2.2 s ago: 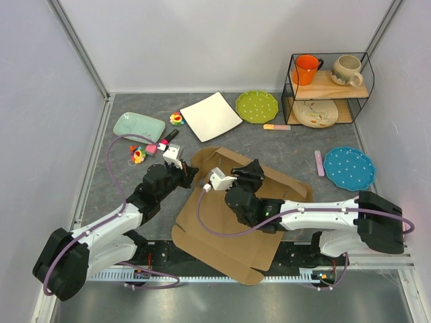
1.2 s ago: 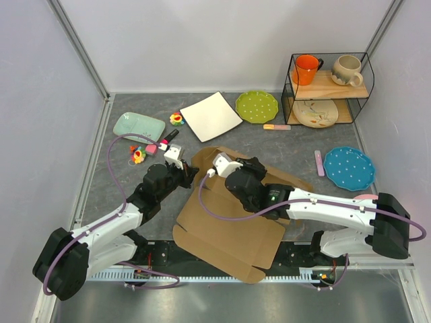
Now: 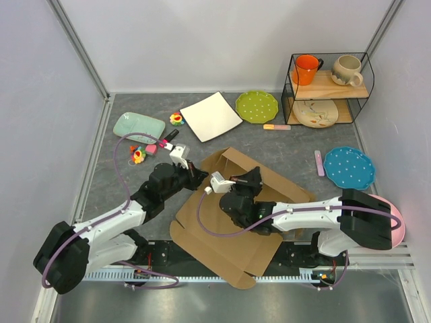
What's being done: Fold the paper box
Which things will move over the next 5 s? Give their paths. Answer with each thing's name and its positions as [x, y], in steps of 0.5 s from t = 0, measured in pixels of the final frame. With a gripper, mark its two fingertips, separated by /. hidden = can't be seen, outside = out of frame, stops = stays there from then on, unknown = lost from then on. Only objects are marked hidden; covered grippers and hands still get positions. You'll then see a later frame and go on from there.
robot's left gripper: [208, 173]/[208, 173] [206, 176]/[212, 177] [188, 166]/[200, 171] [183, 161]/[195, 159] [205, 155]/[212, 156] [210, 170]/[216, 172] [208, 175]/[215, 177] [215, 168]/[223, 172] [223, 167]/[223, 167] [223, 167]/[223, 167] [217, 166]/[217, 166]
robot's right gripper: [258, 166]/[258, 166] [259, 167]/[259, 167] [259, 167]/[259, 167] [258, 169]/[258, 169] [257, 169]/[257, 169] [256, 170]/[256, 170] [255, 171]/[255, 171] [255, 171]/[255, 171] [255, 171]/[255, 171] [253, 172]/[253, 172] [240, 170]/[254, 158]

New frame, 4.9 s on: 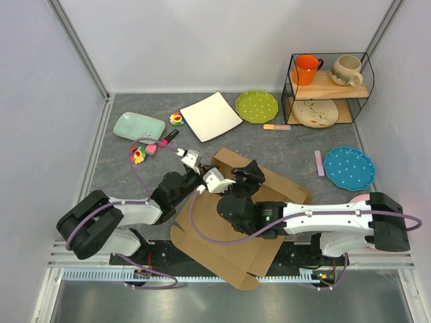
brown cardboard box: [238, 215] [233, 215] [228, 214] [227, 212] [228, 214] [230, 212] [226, 213] stops
robot's left gripper: [218, 166]/[218, 166] [211, 166]/[211, 166] [192, 171]/[192, 171] [188, 171]/[188, 171] [191, 172]/[191, 172] [185, 174]/[185, 174] stops
robot's right gripper: [241, 171]/[253, 160] [245, 163]/[271, 151] [273, 153]/[301, 154] [277, 168]/[301, 170] [265, 187]/[285, 189] [260, 197]/[280, 200] [258, 199]/[274, 201] [258, 195]/[271, 196] [258, 192]/[268, 191] [246, 186]/[256, 185] [243, 194]/[245, 193]

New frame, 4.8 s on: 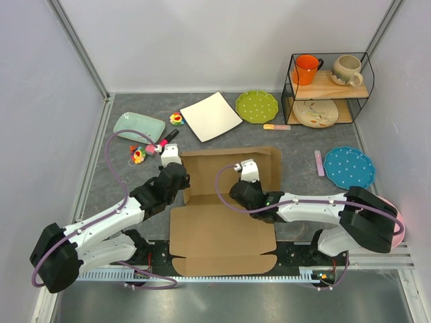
robot's right gripper: [247, 188]/[249, 187] [238, 202]/[246, 196] [245, 170]/[267, 165] [256, 161]/[276, 154] [258, 160]/[272, 154] [257, 162]/[259, 161] [242, 168]/[260, 168] [270, 172]/[290, 172] [277, 177]/[288, 178] [273, 175]/[273, 175] [247, 179]/[250, 178]

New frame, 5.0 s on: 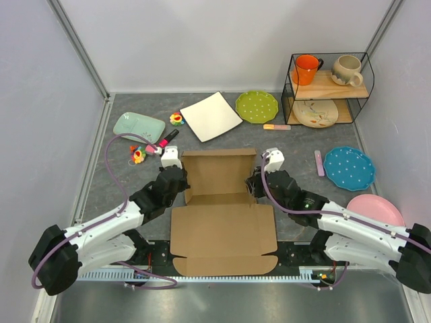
brown cardboard box: [222, 213] [224, 212] [226, 212] [224, 212] [225, 211] [225, 211] [229, 210] [230, 207] [231, 204] [232, 197] [235, 198]
robot's left gripper: [186, 172]/[186, 172] [186, 171]/[186, 171] [186, 172]/[186, 172] [186, 172]/[186, 172] [186, 171]/[186, 171] [187, 171]/[187, 171] [189, 171]/[189, 171] [191, 171]/[191, 171] [195, 164]/[195, 164] [198, 152]/[198, 152] [203, 163]/[203, 163]
robot's right gripper: [246, 180]/[250, 179] [256, 176]/[276, 172] [289, 168]/[302, 172] [262, 177]/[280, 178] [251, 171]/[269, 169] [252, 170]/[259, 169] [262, 166]/[262, 166] [264, 174]/[265, 173] [268, 168]/[268, 168] [267, 153]/[267, 153] [266, 166]/[274, 166]

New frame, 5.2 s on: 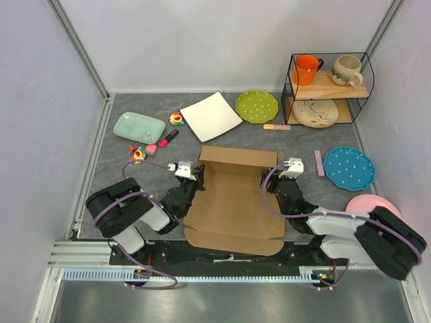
brown cardboard box: [236, 201] [237, 200] [239, 198] [240, 195] [238, 194] [236, 191] [233, 192] stops
robot's left gripper: [204, 165]/[204, 165] [205, 164]/[205, 164] [204, 165]/[204, 165] [203, 165]/[203, 165] [203, 163]/[205, 163] [199, 166]/[207, 167] [198, 155]/[209, 156] [202, 153]/[202, 153] [196, 156]/[205, 156] [199, 161]/[199, 161] [191, 163]/[200, 163]
robot's right gripper: [264, 171]/[279, 172] [265, 175]/[283, 175] [269, 169]/[275, 170] [266, 167]/[276, 168] [272, 166]/[272, 166] [272, 165]/[272, 165] [268, 165]/[268, 165] stops

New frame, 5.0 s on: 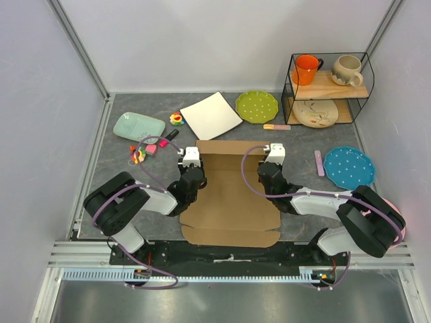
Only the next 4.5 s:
robot's left gripper: [191, 163]/[200, 163] [197, 164]/[197, 164] [189, 167]/[199, 166] [183, 167]/[194, 166] [182, 167]/[193, 166] [180, 172]/[191, 172] [175, 178]/[186, 176] [165, 174]/[178, 170] [169, 163]/[186, 157] [179, 155]/[195, 150]
robot's right gripper: [265, 165]/[265, 165] [264, 166]/[264, 166] [265, 166]/[265, 166] [259, 167]/[273, 166] [259, 171]/[277, 169] [265, 171]/[284, 169] [259, 144]/[280, 145] [255, 141]/[274, 143] [251, 149]/[267, 150] [252, 152]/[268, 152]

